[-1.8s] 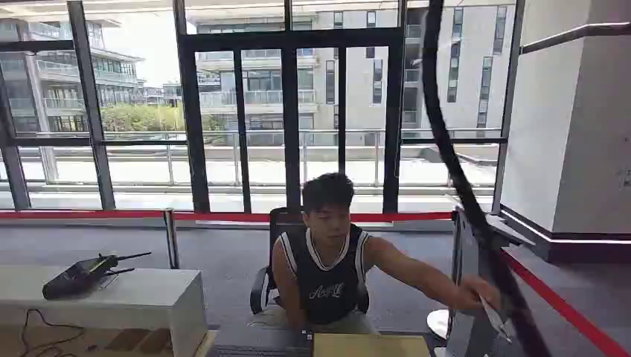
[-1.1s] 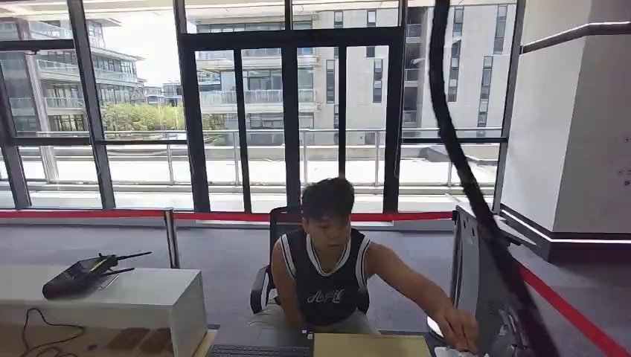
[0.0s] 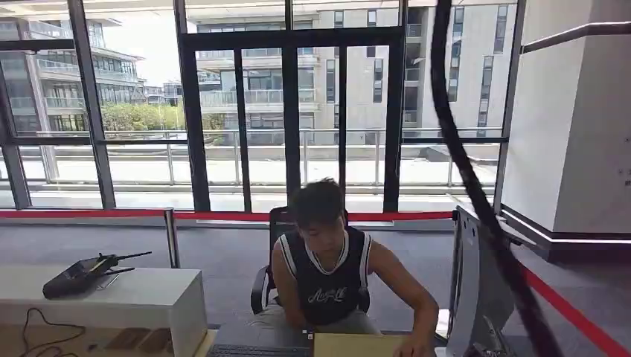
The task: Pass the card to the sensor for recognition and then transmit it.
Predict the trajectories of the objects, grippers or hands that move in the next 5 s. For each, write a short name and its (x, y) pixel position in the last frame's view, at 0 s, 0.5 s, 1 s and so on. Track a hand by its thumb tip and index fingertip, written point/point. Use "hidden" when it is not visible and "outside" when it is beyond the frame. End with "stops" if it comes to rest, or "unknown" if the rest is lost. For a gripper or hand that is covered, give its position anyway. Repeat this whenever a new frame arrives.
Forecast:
white card: hidden hidden hidden hidden hidden hidden hidden hidden (379, 354) (366, 355) hidden
human hand on the right: (396, 354)/(406, 356) (389, 354)/(400, 356) (384, 353)/(395, 356) (385, 353)/(396, 356) (385, 353)/(396, 356) (386, 353)/(397, 356) (405, 342)/(416, 346) (424, 332)/(436, 336) (396, 349)/(408, 345) (386, 347)/(398, 343) (391, 348)/(400, 350)
black robot hand: (471, 346)/(485, 318) outside outside outside outside outside outside outside (405, 344)/(412, 302) (390, 347)/(396, 307) (397, 352)/(390, 314)

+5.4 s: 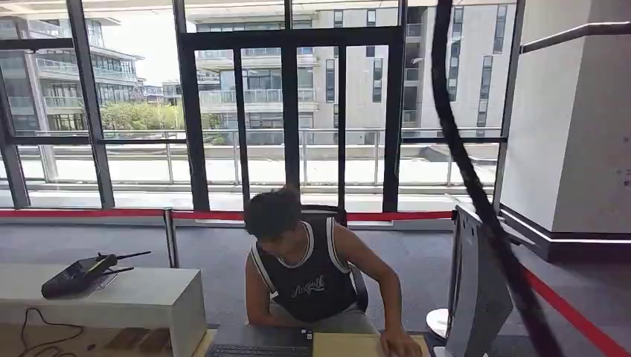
human hand on the right: (386, 354)/(401, 356) (386, 354)/(402, 356) (385, 354)/(402, 356) (385, 354)/(402, 356) (385, 354)/(402, 356) (385, 354)/(402, 356) (386, 354)/(403, 356) (385, 354)/(403, 356) (385, 354)/(401, 353) (382, 340)/(393, 336) (375, 351)/(389, 349)
black robot hand: outside outside outside outside outside outside outside outside (393, 347)/(400, 310) (387, 325)/(394, 287) (388, 340)/(385, 296)

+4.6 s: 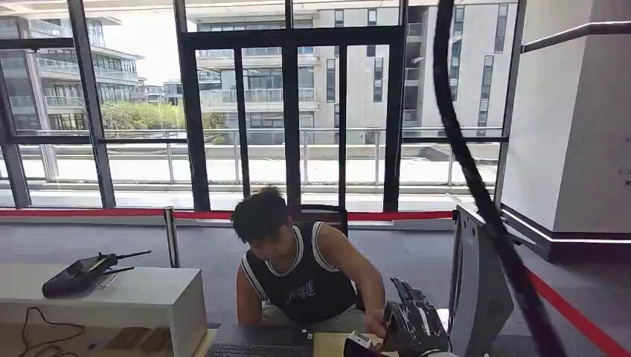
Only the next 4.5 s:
human hand on the right: (382, 335)/(390, 330) (374, 355)/(388, 353) outside outside outside outside outside outside outside outside
black robot hand: (385, 318)/(392, 279) (389, 345)/(384, 301) outside outside outside outside outside outside outside outside

